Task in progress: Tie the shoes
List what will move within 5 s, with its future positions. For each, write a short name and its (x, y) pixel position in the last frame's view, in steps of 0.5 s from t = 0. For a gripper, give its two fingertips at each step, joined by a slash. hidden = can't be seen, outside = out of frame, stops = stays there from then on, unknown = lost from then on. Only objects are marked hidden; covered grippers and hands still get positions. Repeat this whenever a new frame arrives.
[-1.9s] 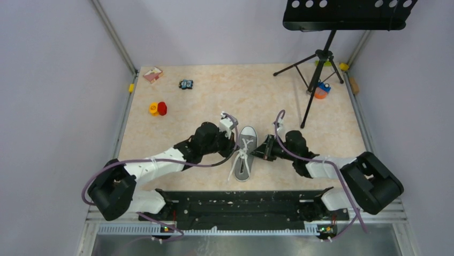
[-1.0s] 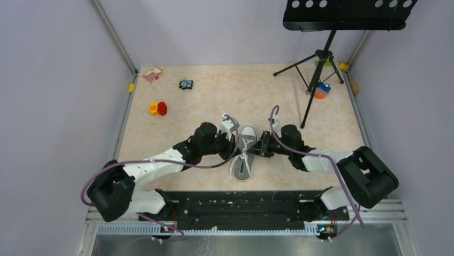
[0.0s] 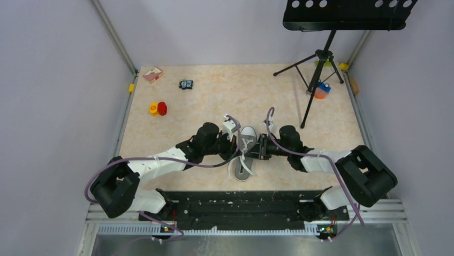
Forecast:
robot's left gripper: (242, 153)/(242, 153) (241, 151)/(241, 151) (243, 147)/(243, 147) (243, 146)/(243, 146) (243, 146)/(243, 146) (243, 147)/(243, 147) (243, 147)/(243, 147) (243, 146)/(246, 147) (233, 133)/(242, 137) (226, 151)/(234, 151) (234, 156)/(241, 156)

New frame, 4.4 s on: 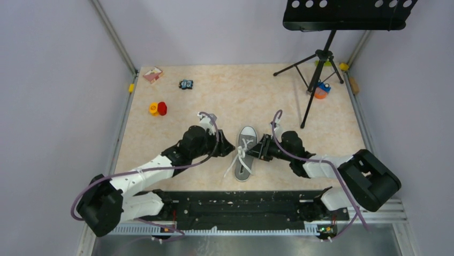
robot's left gripper: (226, 147)/(234, 147) (234, 157)/(240, 157) (236, 151)/(244, 151) (239, 147)/(247, 148) (241, 148)/(245, 148) stops
robot's right gripper: (245, 153)/(247, 153) (245, 153)/(247, 153) (245, 152)/(247, 153) (246, 153)/(247, 153) (246, 153)/(247, 153) (246, 153)/(248, 153) (243, 162)/(248, 160) (244, 162)/(244, 162) (246, 154)/(246, 154) (248, 154)/(248, 154) (245, 156)/(250, 155)

